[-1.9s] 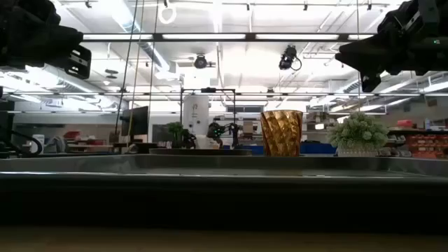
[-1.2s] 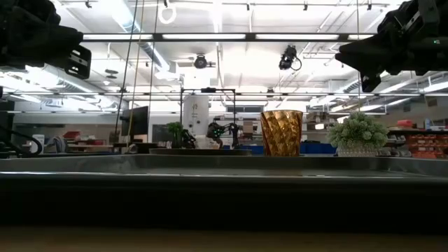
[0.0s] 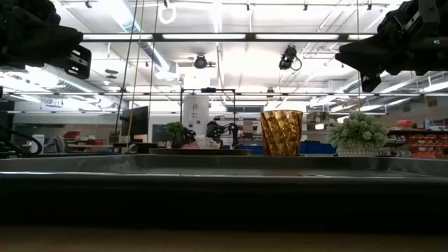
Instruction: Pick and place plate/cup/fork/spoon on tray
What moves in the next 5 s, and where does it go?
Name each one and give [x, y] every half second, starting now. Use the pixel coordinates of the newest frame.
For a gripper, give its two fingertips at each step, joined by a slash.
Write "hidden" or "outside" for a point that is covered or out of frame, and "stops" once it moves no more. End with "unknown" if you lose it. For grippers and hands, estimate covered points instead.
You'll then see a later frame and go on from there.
robot's left gripper: [80, 36]/[75, 33] [93, 33]/[89, 31] [103, 19]/[101, 17] outside [146, 42]/[145, 41] [174, 58]/[174, 56] [214, 65]/[215, 63] [237, 84]/[238, 82] [252, 84]/[255, 81] [260, 104]/[269, 99] [260, 107]/[274, 100]

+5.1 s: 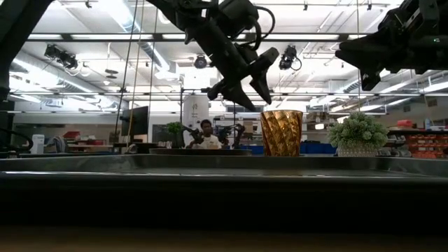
gold foil-wrapped cup: [282, 137] [281, 137] [281, 133] [284, 122] [287, 112] [301, 105] [331, 105] [350, 110] [353, 118] [356, 127] [358, 132]
robot's left gripper: [256, 111]/[272, 104] [256, 120]/[269, 115] [259, 119]/[267, 116] [260, 120]/[262, 119] [269, 106]/[270, 106] [284, 80]/[285, 79] [317, 86]/[318, 85] [327, 94]/[328, 94] [332, 109]/[333, 108] [329, 110]/[337, 107] [330, 94]/[344, 87]

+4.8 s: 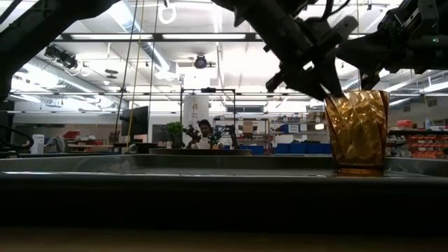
robot's left gripper: [331, 101]/[342, 96] [317, 82]/[333, 74] [300, 109]/[310, 108] [311, 148]/[322, 149] [336, 149]/[349, 148] [336, 145]/[350, 143] [349, 146]/[363, 143] [354, 137]/[368, 134] [359, 134]/[373, 131] [295, 130]/[302, 131] [227, 122]/[227, 129]

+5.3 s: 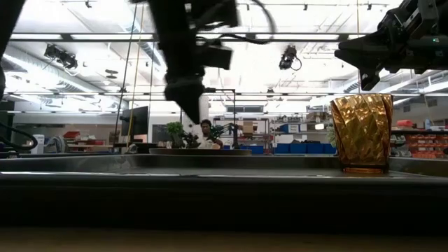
dark round plate: [200, 156] [200, 156] [200, 156] [200, 156] [199, 156] [196, 156] [208, 141] [223, 125] [246, 111] [279, 128] [312, 140]
grey tray: [231, 185] [231, 185] [231, 185] [231, 185] [231, 185] [225, 194] stops
robot's left gripper: [199, 119]/[199, 125] [153, 128]/[158, 130] [145, 141]/[153, 140] [145, 157]/[157, 155] [147, 161]/[154, 160] [155, 158]/[156, 158] [171, 144]/[172, 144] [188, 129]/[189, 129] [199, 121]/[200, 121] [210, 130]/[211, 129] [259, 135]/[261, 134]

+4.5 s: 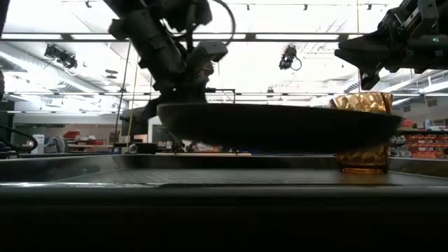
dark round plate: [279, 128] [312, 140] [345, 152] [365, 159] [365, 159] [361, 158] [353, 156] stops
grey tray: [224, 196] [224, 196] [224, 196] [224, 196] [224, 196] [226, 193] [228, 188] stops
robot's left gripper: [210, 130]/[211, 129] [259, 135]/[261, 134] [279, 141]/[280, 140] [274, 146]/[284, 140] [189, 151]/[190, 154] [183, 156]/[183, 160] [185, 154]/[184, 160] [189, 123]/[188, 128] [119, 108]/[120, 110] [63, 117]/[63, 117] outside/[5, 126]

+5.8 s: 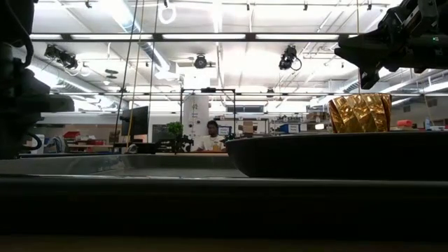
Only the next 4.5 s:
fork with wooden handle: hidden hidden hidden [32, 128] [115, 129] [166, 151] [177, 166] [181, 168] [188, 169] [195, 171]
robot's left gripper: outside outside outside [69, 122]/[71, 122] [143, 136]/[145, 135] [189, 150]/[190, 149] [215, 160]/[217, 159] [191, 162]/[194, 161] [184, 179]/[199, 175] [157, 157]/[185, 150]

